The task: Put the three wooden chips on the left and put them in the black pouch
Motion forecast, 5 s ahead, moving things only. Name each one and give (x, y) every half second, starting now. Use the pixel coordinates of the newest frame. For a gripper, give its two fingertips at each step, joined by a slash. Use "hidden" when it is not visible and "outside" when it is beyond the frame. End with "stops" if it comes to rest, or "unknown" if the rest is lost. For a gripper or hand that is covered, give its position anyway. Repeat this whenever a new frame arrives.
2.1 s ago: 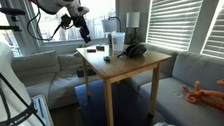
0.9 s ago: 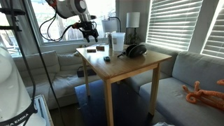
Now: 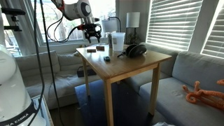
light wooden chip: (95, 48) (95, 48) (94, 46) (94, 44) (94, 42) (105, 35) (117, 28) (128, 23) (130, 36) (133, 42) hidden
gripper: (99, 42)/(91, 43) (99, 43)/(91, 44) (102, 45)/(95, 46) (100, 46)/(97, 46) (97, 42)/(94, 42) (105, 28)/(103, 28) (117, 16)/(115, 18) (132, 22)/(129, 23) (135, 36)/(132, 36) (136, 41)/(133, 41) (137, 40)/(131, 40)

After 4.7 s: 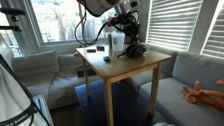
gripper: (137, 41)/(134, 41) (131, 39)/(123, 39) (113, 36)/(105, 35) (109, 35)/(103, 33) (106, 40)/(101, 37) (99, 46)/(96, 42) (100, 47)/(98, 43) (100, 48)/(99, 46) (100, 46)/(100, 46) stops

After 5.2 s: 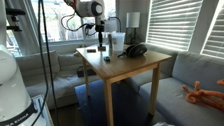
brown wooden chip: (102, 48) (102, 48) (102, 48) (100, 44) (104, 34) (114, 25) (126, 28) (132, 34) (134, 37) hidden hidden
gripper: (101, 47)/(101, 45) (101, 49)/(101, 47) (101, 48)/(101, 47) (100, 45)/(100, 45) (103, 33)/(103, 33) (115, 23)/(114, 24) (127, 28)/(126, 28) (132, 34)/(130, 35) (135, 37)/(132, 38) (132, 34)/(125, 37) (107, 27)/(101, 31)

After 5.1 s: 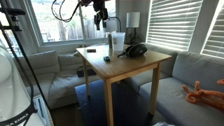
flat wooden chip: (91, 50) (91, 50) (91, 50) (91, 50) (91, 50) (91, 50) (91, 50) (92, 49) (95, 45) (99, 41) (104, 36)
gripper: (105, 28)/(99, 30) (93, 38)/(90, 37) (94, 39)/(91, 38) (92, 47)/(90, 46) (90, 48)/(90, 47) (91, 50)/(91, 49) (91, 51)/(91, 50) (92, 51)/(92, 50) (94, 48)/(94, 48) (102, 37)/(101, 37) (106, 34)/(106, 34)

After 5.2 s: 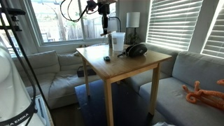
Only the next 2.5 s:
flat wooden chip: (105, 34) (114, 34) (123, 38) (131, 42) hidden hidden
gripper: (106, 34)/(106, 34) (114, 34)/(113, 35) (125, 39)/(124, 39) (132, 43)/(130, 43) (137, 43)/(135, 43) (138, 38)/(133, 39)

